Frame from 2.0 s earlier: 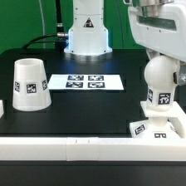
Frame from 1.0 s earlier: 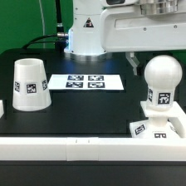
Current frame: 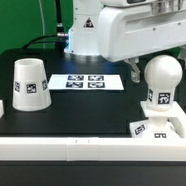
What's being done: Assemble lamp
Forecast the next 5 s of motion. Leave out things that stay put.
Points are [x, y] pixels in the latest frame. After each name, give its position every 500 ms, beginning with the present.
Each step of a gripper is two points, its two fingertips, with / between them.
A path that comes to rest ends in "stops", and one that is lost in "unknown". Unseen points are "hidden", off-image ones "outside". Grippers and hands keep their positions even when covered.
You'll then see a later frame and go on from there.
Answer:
gripper: [142, 79]/[176, 70] [145, 81]/[171, 69] [156, 83]/[166, 70] [170, 85]/[163, 71] [175, 85]/[159, 72] [171, 84]/[157, 73] [165, 83]/[160, 73] [157, 83]/[169, 74] [149, 80]/[177, 76] [146, 79]/[179, 77] [144, 78]/[180, 79]

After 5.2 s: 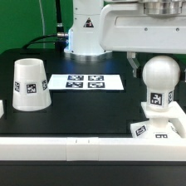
gripper: [144, 77]/[179, 80] [149, 75]/[178, 82] [155, 75]/[176, 84] [148, 75]/[183, 82] [145, 78]/outside [142, 81]/[184, 77] [145, 83]/[182, 75] [149, 84]/[176, 74] [157, 86]/[166, 73] [167, 88]/[160, 74] [172, 88]/[154, 75]

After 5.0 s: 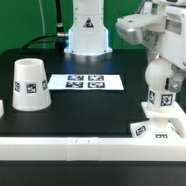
white lamp bulb: [164, 84] [163, 84] [162, 84] [159, 82] [159, 80] [159, 80] [158, 81] stops
white lamp base: [158, 125] [158, 125] [156, 125] [152, 123] [148, 121] [148, 121] [150, 123] stops
gripper: [172, 88]/[154, 75] [168, 87]/[155, 76] [160, 87]/[160, 76] [148, 83]/[164, 74] [146, 80]/[169, 74] [142, 78]/[173, 76] [139, 78]/[174, 79] [131, 72]/[171, 71] [98, 69]/[135, 68] [99, 70]/[136, 69] [59, 60]/[93, 57]

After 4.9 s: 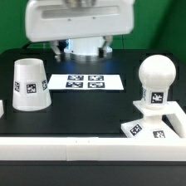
white lamp shade: [31, 85] [31, 85] [31, 85] [31, 85] [31, 85] [34, 85] [38, 85] [42, 84] [74, 80] [93, 58] [92, 60]
gripper: [70, 62]/[105, 58] [52, 60]/[86, 57] [46, 56]/[78, 52] [30, 57]/[62, 53] [28, 70]/[59, 66] [36, 72]/[55, 70] [45, 71]/[47, 71] [46, 71]/[48, 71] [87, 66]/[89, 66] [110, 43]/[112, 43] [110, 45]/[112, 44]

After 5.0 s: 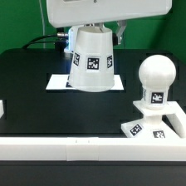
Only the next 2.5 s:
white lamp shade: [92, 60] [112, 45] [132, 31] [149, 23] [153, 41] [157, 60]
gripper: [110, 45]/[112, 44] [135, 24]/[138, 24] outside [174, 2]/[177, 1] [183, 32]/[184, 31] [180, 48]/[182, 48]

